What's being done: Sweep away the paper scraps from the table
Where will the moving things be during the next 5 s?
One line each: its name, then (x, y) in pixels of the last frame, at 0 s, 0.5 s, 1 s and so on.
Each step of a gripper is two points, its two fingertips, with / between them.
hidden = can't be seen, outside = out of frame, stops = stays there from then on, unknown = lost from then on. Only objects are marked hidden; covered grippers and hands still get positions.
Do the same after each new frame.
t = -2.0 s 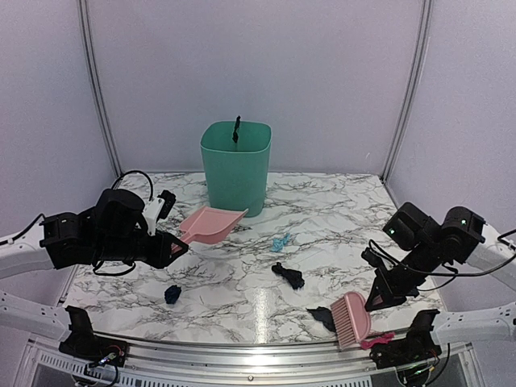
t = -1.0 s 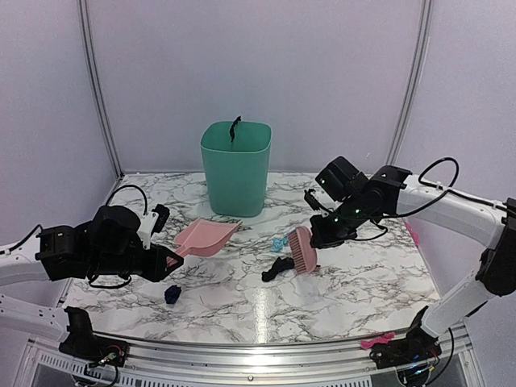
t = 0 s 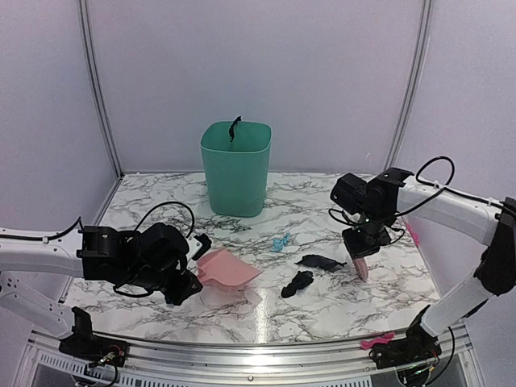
pink dustpan: (224, 271) (245, 301) (251, 298) (238, 295) (231, 292) (233, 293) (231, 280) (232, 268) (234, 258) stops
pink hand brush: (360, 262) (336, 265) (322, 264) (310, 234) (283, 239) (313, 236) (369, 273) (393, 258) (417, 238) (403, 256) (377, 281)
twisted black paper scrap: (298, 284) (309, 293) (302, 296) (308, 298) (331, 305) (345, 311) (346, 311) (346, 311) (346, 311) (345, 315) (343, 324)
flat black paper scrap: (321, 262) (298, 260) (285, 260) (304, 257) (363, 254) (400, 252) hidden hidden (407, 251) (395, 263) (367, 290)
light blue paper scrap: (280, 243) (280, 243) (280, 243) (279, 244) (277, 251) (278, 265) stops
robot's left gripper: (194, 283)/(200, 288) (212, 306)/(217, 313) (217, 303)/(222, 310) (204, 304)/(209, 311) (198, 302)/(203, 308) (200, 299)/(205, 306) (200, 281)/(204, 289) (203, 262)/(206, 270) (198, 261)/(201, 269) stops
robot's right gripper: (359, 254)/(360, 254) (332, 262)/(333, 261) (326, 262)/(327, 262) (303, 223)/(304, 222) (293, 238)/(293, 237) (314, 237)/(315, 236) (374, 270)/(376, 270) (389, 225)/(391, 225) (420, 227)/(421, 227) (386, 242)/(387, 241) (360, 273)/(361, 272)

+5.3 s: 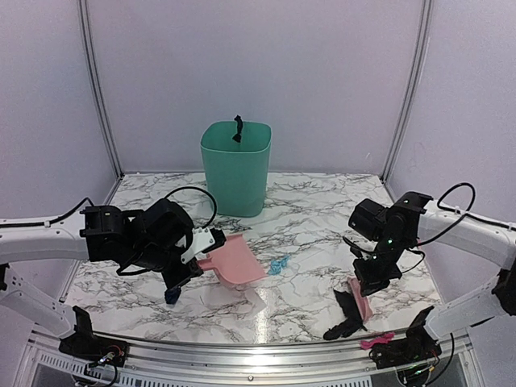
pink dustpan: (231, 261) (241, 284) (254, 322) (268, 349) (286, 345) (302, 334) (299, 312) (289, 265) (270, 195) (264, 154) (260, 140)
pink hand brush: (361, 297) (348, 307) (335, 306) (334, 302) (360, 302) (348, 315) (331, 292) (305, 240) (280, 167) (272, 126) (267, 114)
twisted black paper scrap: (341, 330) (327, 345) (322, 347) (319, 348) (324, 347) (323, 344) (309, 320) (287, 262) (266, 188) (261, 147) (253, 135)
flat black paper scrap: (348, 307) (335, 323) (326, 328) (321, 332) (325, 333) (333, 332) (316, 316) (291, 262) (270, 187) (266, 145) (259, 132)
robot's left gripper: (196, 265)/(200, 272) (202, 281)/(205, 289) (214, 322)/(215, 331) (231, 343)/(231, 353) (253, 340)/(254, 349) (269, 330)/(272, 339) (270, 318)/(273, 326) (258, 267)/(263, 273) (238, 194)/(244, 197) (239, 160)/(245, 162) (240, 149)/(245, 149)
robot's right gripper: (362, 295)/(364, 295) (346, 304)/(348, 304) (338, 299)/(339, 299) (341, 299)/(342, 299) (367, 295)/(368, 295) (361, 309)/(362, 309) (348, 299)/(349, 299) (315, 239)/(316, 239) (286, 162)/(287, 162) (285, 126)/(286, 127) (280, 113)/(280, 113)

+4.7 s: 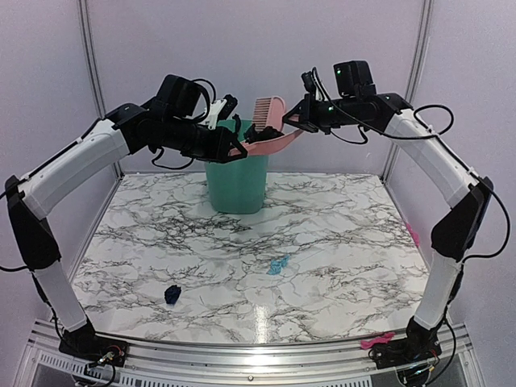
pink dustpan: (264, 143) (255, 138) (249, 129) (243, 120) (234, 108) (214, 100) (214, 110) (238, 126) (234, 125) (208, 148) (239, 207)
pink hand brush: (272, 114) (262, 114) (276, 88) (287, 71) (284, 81) (265, 105) (270, 120) (291, 130) (302, 140) (313, 199) (349, 276)
twisted black paper scrap: (261, 135) (245, 134) hidden hidden hidden hidden hidden hidden hidden hidden hidden
flat black paper scrap: (267, 133) (250, 132) (257, 111) (266, 99) (269, 110) (247, 132) (238, 143) hidden hidden hidden hidden
robot's left gripper: (239, 155)/(245, 155) (231, 149)/(236, 147) (229, 139)/(232, 134) (223, 139)/(225, 134) (217, 127)/(218, 120) (185, 106)/(187, 100) (195, 133)/(198, 129) (218, 145)/(223, 141) (212, 143)/(218, 141) (168, 170)/(174, 171) (209, 229)/(215, 234)
robot's right gripper: (284, 120)/(284, 121) (272, 118)/(273, 118) (281, 99)/(282, 100) (299, 71)/(300, 72) (291, 88)/(292, 88) (254, 112)/(255, 113) (284, 131)/(284, 131) (301, 135)/(302, 135) (314, 141)/(315, 142) (324, 204)/(325, 204) (361, 273)/(362, 273)

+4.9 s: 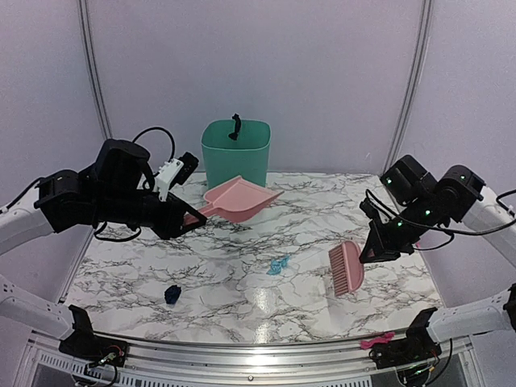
pink dustpan: (236, 201) (249, 226) (187, 234) (155, 246) (137, 248) (132, 235) (131, 239) (141, 246) (169, 262) (188, 278) (207, 284)
pink hand brush: (349, 266) (349, 308) (327, 250) (281, 246) (235, 249) (166, 277) (186, 296) (232, 283) (263, 266) (303, 260) (276, 261)
light blue paper scrap: (278, 265) (280, 266) (280, 266) (260, 272) (226, 281) (217, 283) hidden (248, 281) hidden (262, 278) (257, 279)
dark blue paper scrap: (173, 294) (173, 294) (173, 294) (173, 294) (173, 294) (173, 294) hidden hidden (239, 276) stops
robot's left gripper: (199, 217)/(204, 221) (211, 241)/(216, 246) (153, 253)/(159, 257) (116, 273)/(124, 276) (108, 264)/(115, 267) (105, 253)/(112, 256) (102, 257)/(109, 260) (112, 263)/(119, 266) (139, 274)/(146, 279) (156, 284)/(162, 291) (181, 286)/(185, 293)
robot's right gripper: (360, 260)/(361, 260) (360, 297)/(362, 297) (331, 242)/(332, 242) (276, 246)/(277, 245) (240, 242)/(241, 242) (175, 271)/(176, 271) (195, 290)/(196, 290) (246, 274)/(247, 274) (276, 253)/(277, 253) (308, 252)/(309, 252) (279, 255)/(280, 255)

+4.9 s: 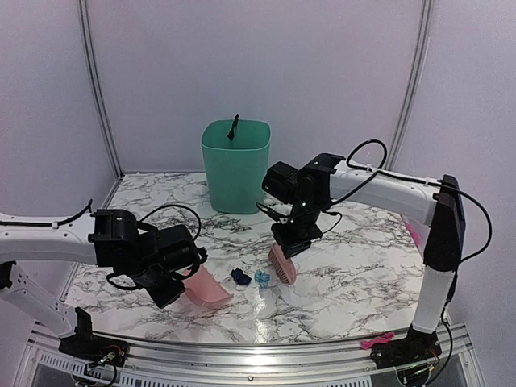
pink dustpan: (202, 285) (226, 280) (225, 274) (233, 230) (244, 194) (249, 147) (246, 142) (247, 138) (251, 133) (245, 134) (236, 129)
pink hand brush: (284, 261) (253, 261) (245, 256) (249, 203) (259, 161) (261, 119) (252, 119) (256, 106) (267, 100) (273, 111) (275, 122)
light blue paper scrap: (262, 278) (243, 281) (238, 277) (253, 232) (270, 192) (276, 140) (265, 135) (256, 132) (239, 130) (229, 130) (221, 125)
dark blue paper scrap: (240, 277) (231, 270) (224, 260) (229, 213) (240, 173) (239, 124) (232, 121) (236, 107) (245, 102) (251, 113) (252, 112)
robot's left gripper: (171, 287)/(176, 294) (194, 282)/(198, 289) (197, 275)/(201, 282) (203, 237)/(209, 243) (217, 200)/(223, 205) (221, 156)/(228, 161) (227, 149)/(234, 151) (223, 151)/(229, 152) (228, 147)/(234, 146) (223, 147)/(229, 146) (215, 141)/(221, 139)
robot's right gripper: (286, 256)/(287, 256) (258, 256)/(260, 256) (252, 249)/(253, 249) (253, 197)/(254, 197) (270, 160)/(272, 159) (275, 119)/(276, 119) (263, 117)/(264, 117) (264, 113)/(265, 113) (277, 100)/(278, 100) (283, 114)/(284, 114) (286, 124)/(287, 124)

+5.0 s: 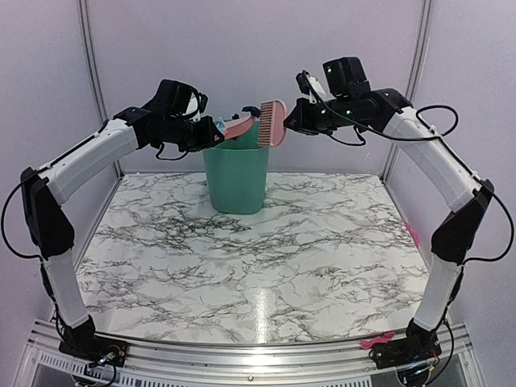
pink dustpan: (235, 128) (234, 132) (237, 131) (238, 115) (223, 85) (171, 123) (154, 199) (161, 227) (162, 242) stops
pink hand brush: (275, 123) (267, 124) (280, 107) (302, 98) (315, 118) (325, 175) (331, 212) (332, 233) (330, 249) (328, 257) (328, 257)
light blue paper scrap: (220, 125) (218, 131) hidden hidden hidden hidden hidden hidden hidden hidden (146, 237)
dark blue paper scrap: (252, 111) (236, 123) (230, 127) hidden hidden hidden hidden hidden hidden hidden hidden
robot's left gripper: (215, 141)/(221, 139) (216, 142)/(222, 140) (219, 145)/(224, 142) (223, 131)/(226, 125) (212, 102)/(213, 95) (150, 153)/(156, 148) (138, 221)/(145, 219) (147, 247)/(154, 247) (149, 258)/(156, 257) (140, 238)/(160, 236) (102, 198)/(135, 192)
robot's right gripper: (285, 124)/(286, 124) (274, 113)/(275, 113) (289, 114)/(290, 114) (316, 108)/(317, 109) (328, 123)/(329, 123) (333, 179)/(334, 179) (336, 220)/(337, 220) (339, 241)/(340, 242) (338, 248)/(350, 254) (347, 220)/(373, 231) (364, 191)/(398, 195)

